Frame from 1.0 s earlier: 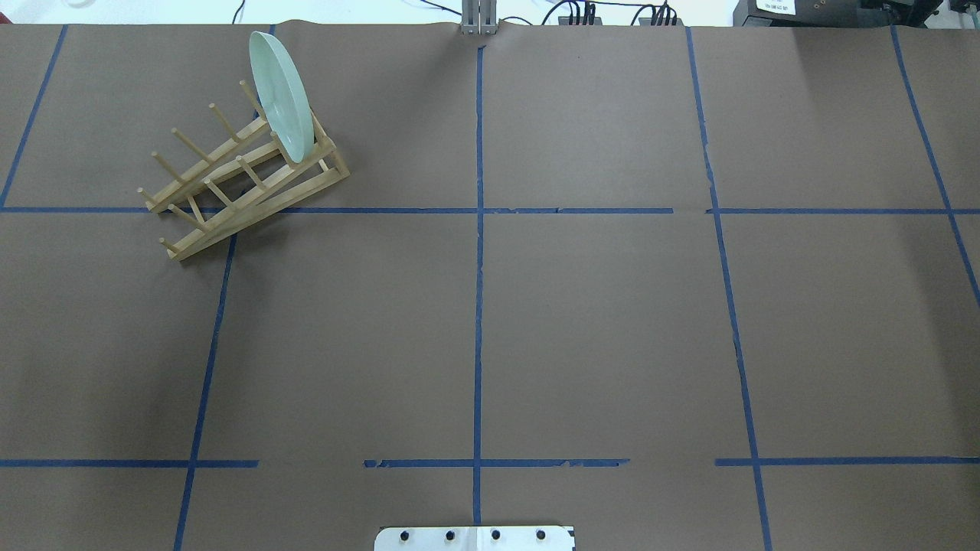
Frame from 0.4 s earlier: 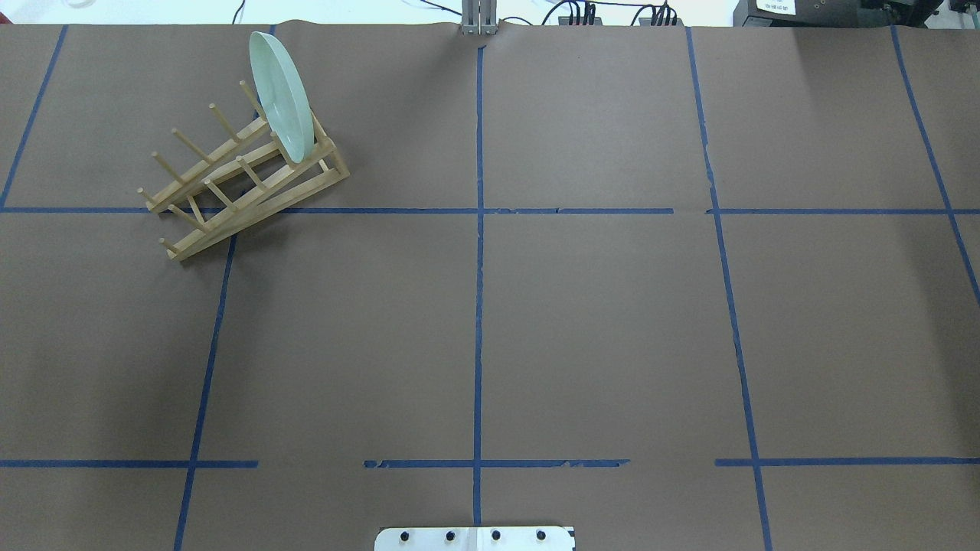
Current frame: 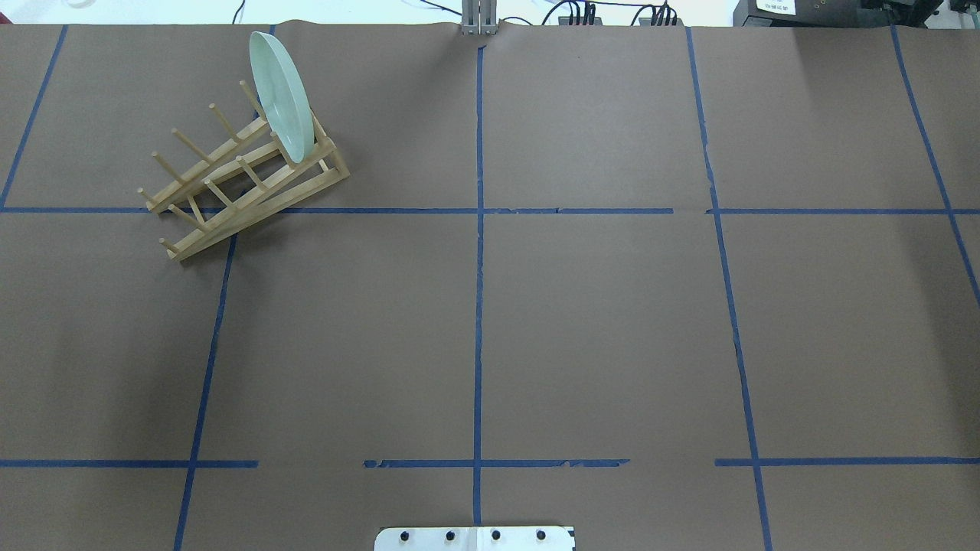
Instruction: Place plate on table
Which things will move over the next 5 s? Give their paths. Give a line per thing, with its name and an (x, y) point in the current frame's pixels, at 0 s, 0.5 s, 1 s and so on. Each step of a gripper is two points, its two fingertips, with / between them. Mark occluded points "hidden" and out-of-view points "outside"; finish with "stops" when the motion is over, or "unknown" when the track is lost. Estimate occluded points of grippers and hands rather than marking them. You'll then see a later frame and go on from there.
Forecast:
pale green plate: (282, 96) (282, 96) (282, 96) (282, 96) (285, 95) (291, 92) (288, 79) (268, 60) (301, 146) (327, 266) (341, 328)
robot's left gripper: outside outside (109, 68)/(139, 21) (197, 50)/outside (257, 67)/(277, 17) (283, 61)/(295, 33) (286, 27)/(288, 23) outside (332, 115)/(334, 111) (373, 259)/(376, 258) (390, 308)/(393, 307)

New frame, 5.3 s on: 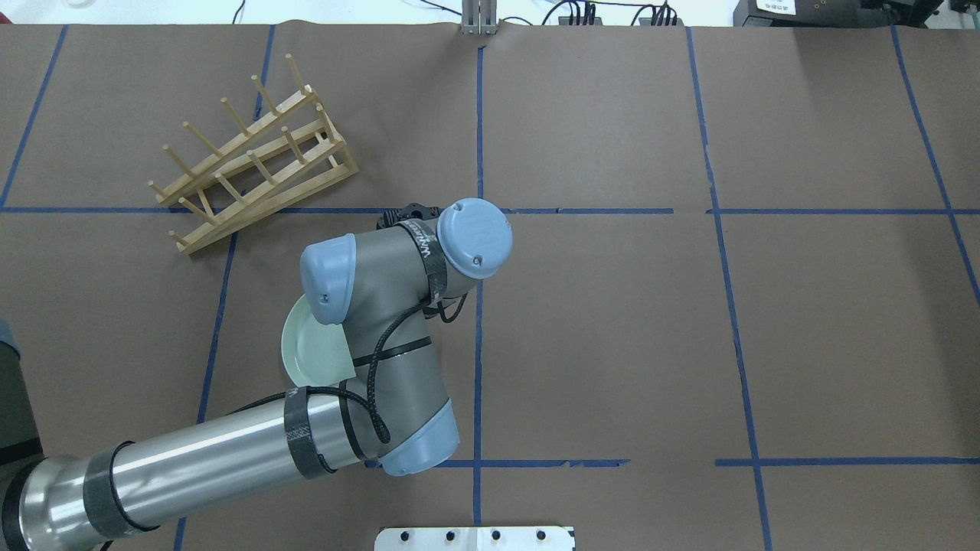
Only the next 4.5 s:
robot's left gripper: (399, 320)/(402, 319) (398, 319)/(422, 316) (308, 184)/(376, 183) outside/(72, 56) outside outside outside outside outside outside

